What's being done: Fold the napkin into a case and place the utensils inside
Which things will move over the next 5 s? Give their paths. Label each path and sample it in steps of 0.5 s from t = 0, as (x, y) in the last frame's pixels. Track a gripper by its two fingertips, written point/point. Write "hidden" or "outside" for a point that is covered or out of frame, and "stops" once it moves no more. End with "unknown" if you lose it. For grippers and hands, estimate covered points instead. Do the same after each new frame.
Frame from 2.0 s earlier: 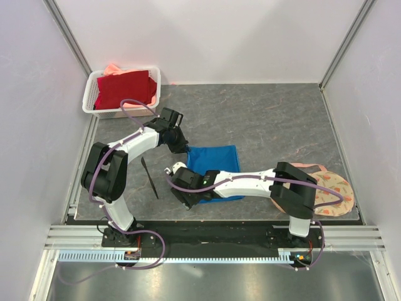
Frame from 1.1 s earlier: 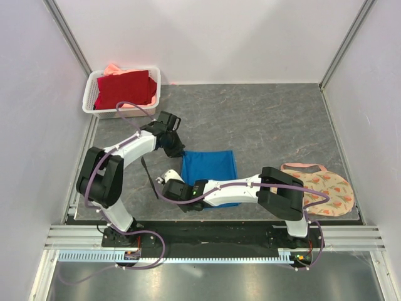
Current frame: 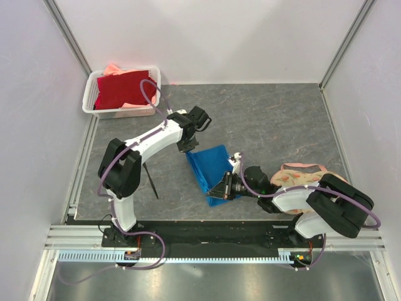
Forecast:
blue napkin: (215, 174) (219, 175) (216, 177) (204, 180) (200, 180) (200, 179) (200, 179) (201, 179) stops
robot's left gripper: (186, 150)/(186, 150) (195, 148)/(195, 148) (186, 153)/(186, 153) (172, 154)/(172, 154) (184, 156)/(184, 156) (188, 156)/(188, 156) (188, 153)/(200, 152) (190, 150)/(190, 150) (187, 164)/(187, 164) (182, 165)/(182, 165) (185, 155)/(185, 155)
robot's right gripper: (206, 195)/(206, 195) (218, 193)/(218, 193) (202, 201)/(202, 201) (188, 203)/(188, 203) (202, 204)/(202, 204) (206, 214)/(208, 214) (212, 199)/(221, 197) (210, 183)/(213, 182) (193, 159)/(198, 158) (194, 154)/(197, 154) (195, 152)/(198, 151)

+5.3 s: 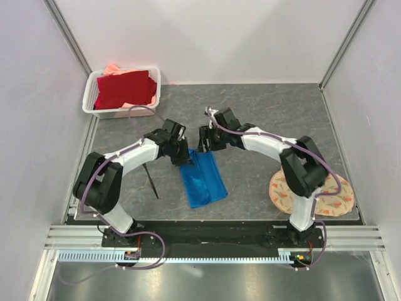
blue napkin: (204, 178) (203, 177) (202, 177) (198, 177) (197, 177) (198, 176) (197, 177) (195, 178) (195, 179) (203, 180) (207, 179)
robot's left gripper: (193, 165)/(193, 165) (207, 179)/(213, 180) (206, 189)/(219, 192) (208, 187)/(223, 191) (209, 189)/(219, 192) (213, 189)/(213, 189) (210, 189)/(210, 189) (211, 190)/(211, 190) (210, 193)/(210, 193) (212, 194)/(219, 196) (191, 166)/(191, 166)
robot's right gripper: (198, 151)/(209, 149) (224, 183)/(234, 182) (222, 190)/(226, 189) (218, 188)/(218, 188) (217, 186)/(217, 186) (215, 179)/(220, 181) (211, 168)/(221, 171) (208, 161)/(213, 163) (210, 160)/(210, 160) (213, 160)/(213, 160) (214, 159)/(214, 159)

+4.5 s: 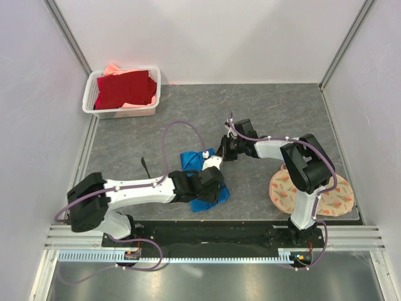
robot's left gripper: (212, 194)/(218, 196) (191, 167)/(191, 167) (197, 169)/(197, 169) (200, 168)/(200, 168) (196, 166)/(196, 166) (190, 170)/(190, 170) (193, 168)/(193, 168) (192, 165)/(193, 165) (201, 178)/(205, 177) (200, 187)/(201, 186) (196, 193)/(196, 193)
robot's right gripper: (213, 160)/(213, 160) (214, 159)/(214, 159) (210, 160)/(210, 160) (199, 161)/(199, 161) (200, 161)/(200, 161) (200, 161)/(200, 161) (194, 165)/(194, 165) (196, 165)/(196, 165) (194, 166)/(195, 167) (194, 167)/(195, 168) (194, 160)/(203, 162)

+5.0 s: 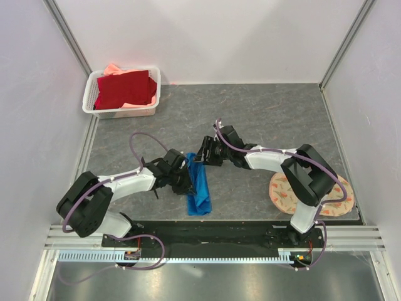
robot's left gripper: (196, 193)/(196, 193) (195, 195)/(195, 195) (195, 195)/(195, 195) (197, 195)/(197, 195) (192, 189)/(198, 187) (184, 159)/(188, 157) (181, 160)/(189, 160) (185, 165)/(190, 166) (187, 165)/(188, 165) (187, 164)/(190, 164) (181, 175)/(181, 175)
robot's right gripper: (194, 161)/(202, 163) (194, 164)/(203, 165) (190, 161)/(197, 162) (192, 161)/(196, 161) (193, 161)/(193, 161) stops

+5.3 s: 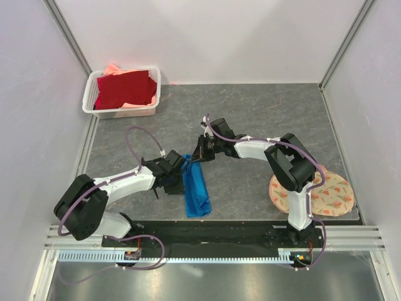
blue napkin: (196, 186) (205, 183) (205, 184) (205, 185) (205, 186) (206, 186) (207, 187) stops
robot's left gripper: (183, 193)/(183, 193) (196, 194)/(196, 194) (182, 164)/(187, 163) (184, 164)/(185, 164) (185, 165)/(188, 164) (186, 166)/(189, 166) (188, 167)/(188, 167) (188, 162)/(188, 162) (185, 169)/(185, 169) stops
robot's right gripper: (190, 161)/(190, 161) (190, 161)/(190, 161) (190, 162)/(190, 162) (190, 163)/(190, 163) (191, 163)/(191, 163) (191, 164)/(191, 164) (192, 165)/(192, 165) (191, 165)/(191, 165) (188, 170)/(189, 170) (190, 167)/(194, 167) (188, 172)/(188, 172)

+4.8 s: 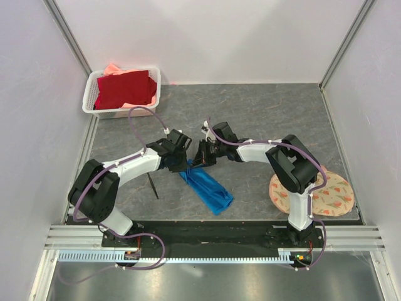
robot's left gripper: (186, 170)/(186, 170) (188, 170)/(188, 170) (186, 172)/(186, 172) (187, 172)/(187, 172) (185, 171)/(185, 171) (186, 171)/(186, 171) (187, 171)/(187, 171) (187, 172)/(187, 172) (185, 170)/(185, 170) (190, 162)/(190, 162) (183, 156)/(192, 153)
robot's right gripper: (191, 167)/(191, 167) (186, 174)/(186, 174) (193, 170)/(195, 170) (186, 175)/(186, 175) (188, 170)/(191, 171) (188, 171)/(188, 171) (186, 175)/(186, 175) (194, 168)/(196, 168) (184, 174)/(184, 174) (199, 163)/(202, 163) (215, 174)/(221, 172)

